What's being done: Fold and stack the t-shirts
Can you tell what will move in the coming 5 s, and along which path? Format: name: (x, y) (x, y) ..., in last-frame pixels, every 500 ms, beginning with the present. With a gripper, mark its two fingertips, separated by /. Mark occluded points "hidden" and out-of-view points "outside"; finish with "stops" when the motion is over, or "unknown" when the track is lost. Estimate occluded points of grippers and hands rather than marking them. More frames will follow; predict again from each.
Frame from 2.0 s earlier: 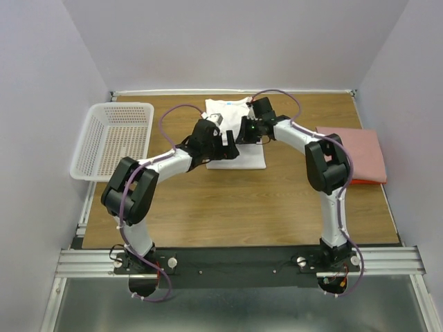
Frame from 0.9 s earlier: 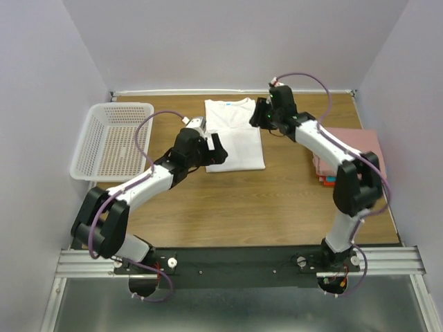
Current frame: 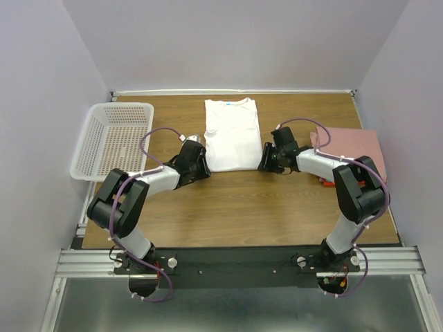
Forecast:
white t-shirt: (234, 135) (234, 135) (237, 158) (233, 171) (234, 173) (233, 168) (232, 163) stops
robot's left gripper: (204, 174)/(211, 173) (210, 170)/(210, 170) (217, 189)/(217, 189) (210, 188)/(210, 188) (205, 176)/(205, 176) (197, 162)/(197, 162) (198, 148)/(198, 148) (198, 142)/(198, 142) (192, 143)/(208, 138) (207, 151)/(227, 149) (210, 177)/(228, 174)
robot's right gripper: (259, 168)/(267, 170) (262, 169)/(262, 169) (267, 186)/(267, 186) (273, 183)/(273, 183) (268, 162)/(268, 162) (263, 148)/(263, 148) (260, 141)/(260, 141) (258, 140)/(258, 140) (252, 136)/(267, 140) (242, 149)/(258, 153) (243, 173)/(259, 179)

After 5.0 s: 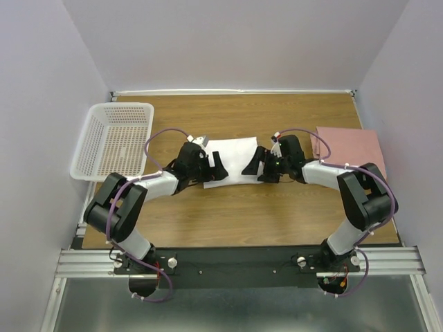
white t-shirt: (232, 162) (233, 166) (233, 166) (238, 166) (246, 167) (265, 165) (302, 153) (319, 140) (324, 134) (332, 135) (337, 140)
robot's left gripper: (210, 177)/(228, 174) (195, 168)/(214, 165) (171, 165)/(191, 156) (173, 168)/(193, 159) stops
robot's right gripper: (243, 173)/(259, 179) (256, 173)/(273, 176) (253, 158)/(272, 160) (246, 163)/(261, 163) (252, 163)/(252, 163) (285, 160)/(286, 160) (317, 144)/(317, 144) (332, 129)/(333, 129) (338, 122)/(339, 121) (345, 123)/(346, 122) (357, 126)/(357, 126)

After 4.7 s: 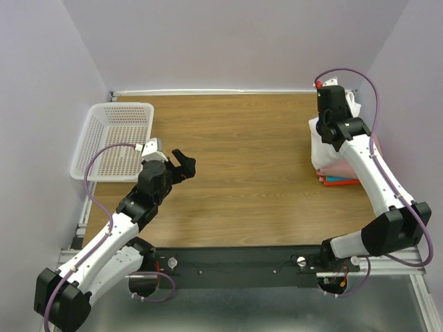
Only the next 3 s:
white t-shirt: (335, 136) (338, 142) (344, 147) stops
robot's right gripper: (351, 122)/(352, 122) (364, 130)/(364, 130) (370, 138)/(375, 136) (362, 134)/(389, 130) (346, 108)/(372, 117) (325, 150)/(346, 160) (321, 160)/(341, 171)

